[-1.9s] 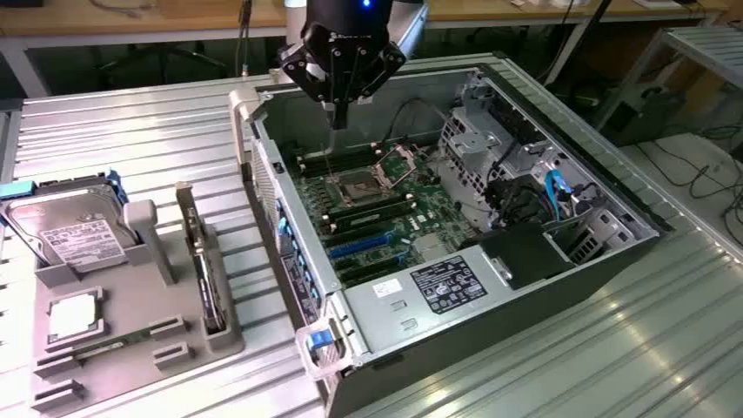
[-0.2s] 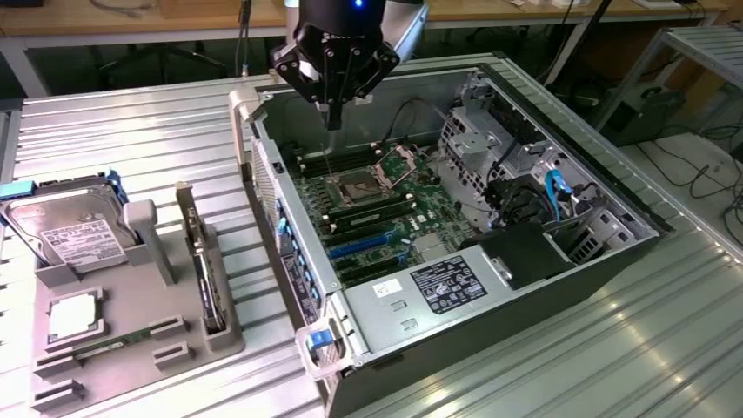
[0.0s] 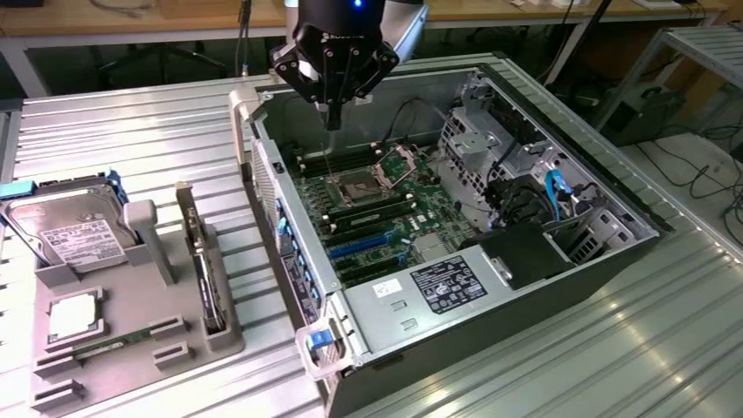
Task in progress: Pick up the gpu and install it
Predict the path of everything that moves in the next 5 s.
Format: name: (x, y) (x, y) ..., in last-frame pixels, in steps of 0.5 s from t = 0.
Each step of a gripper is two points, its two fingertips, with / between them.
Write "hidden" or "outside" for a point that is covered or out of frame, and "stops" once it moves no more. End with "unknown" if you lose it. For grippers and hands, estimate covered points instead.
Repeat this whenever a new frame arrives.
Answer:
gripper: (332, 125)/(332, 125) (330, 125)/(329, 125) (327, 126)/(327, 126) (325, 126)/(325, 126) (323, 126)/(323, 126) (321, 127)/(321, 127) (320, 127)/(319, 127) (318, 127)/(318, 127) stops

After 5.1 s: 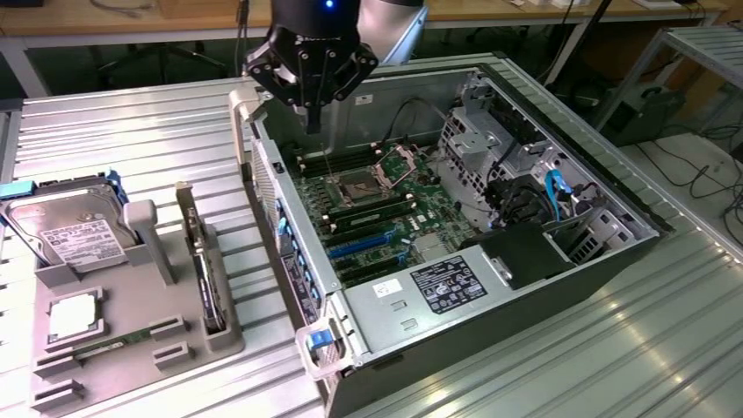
gripper: (312, 128)/(312, 128) (310, 129)/(310, 129) (308, 129)/(308, 129) (306, 129)/(306, 129) (304, 130)/(304, 130) (302, 130)/(302, 130) (300, 130)/(299, 130) (297, 131)/(297, 131) (293, 132)/(293, 132) (289, 133)/(289, 133) (285, 134)/(284, 134)

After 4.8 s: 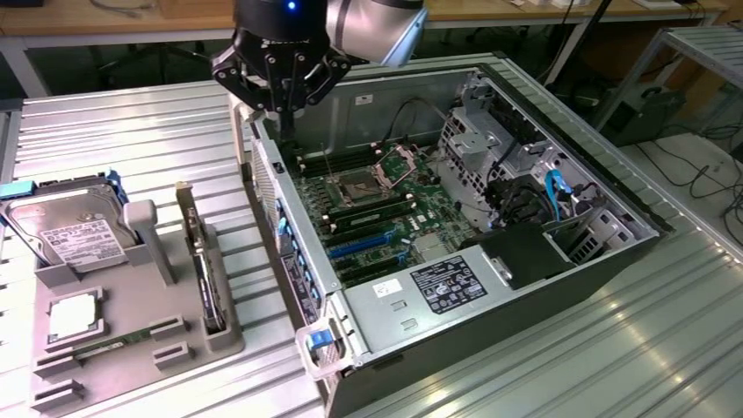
gripper: (287, 133)/(286, 133) (283, 134)/(282, 134) (279, 135)/(279, 135) (276, 136)/(275, 136) (271, 137)/(271, 137) (267, 138)/(266, 138) (261, 140)/(260, 140) (255, 142)/(254, 142) (248, 145)/(247, 145) (240, 148)/(240, 148) (230, 152)/(229, 153)

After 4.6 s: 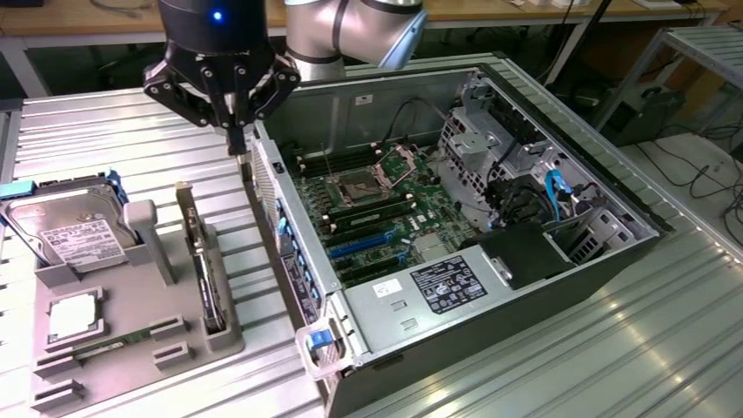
gripper: (238, 149)/(238, 149) (227, 154)/(227, 154) (217, 158)/(216, 158) (208, 165)/(208, 165) (196, 171)/(195, 171) (185, 174)/(184, 174) (170, 178)/(170, 178) (159, 182)/(158, 182) stops

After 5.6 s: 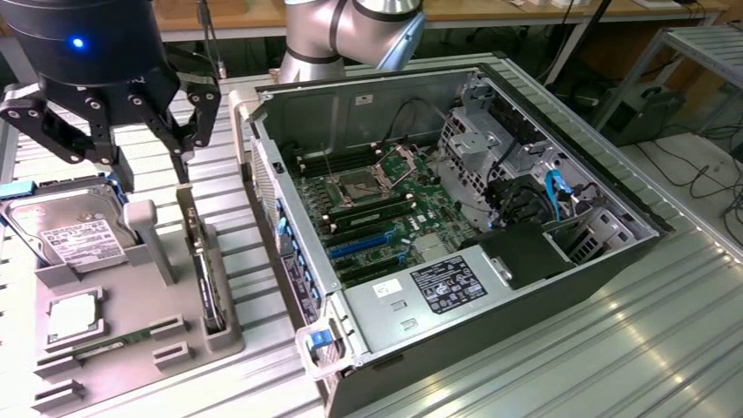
gripper: (177, 178)/(138, 184) (190, 174)/(122, 184) (190, 176)/(123, 189) (192, 180)/(125, 193) (193, 182)/(126, 195) (193, 184)/(127, 197) (194, 185)/(128, 198) (194, 186)/(128, 200) (194, 188)/(129, 201) stops

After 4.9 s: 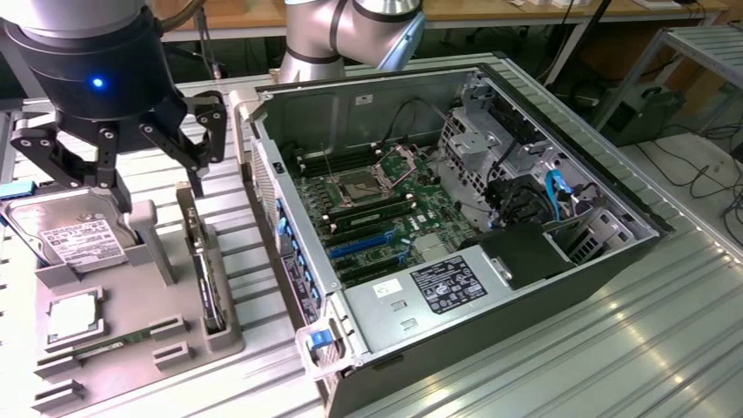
gripper: (196, 192)/(131, 205) (196, 194)/(132, 207) (197, 197)/(133, 210) (198, 200)/(135, 213) (199, 203)/(136, 216) (200, 206)/(138, 220) (201, 210)/(140, 224) (202, 214)/(142, 228) (203, 218)/(144, 232) (204, 222)/(146, 236) (205, 226)/(148, 240)

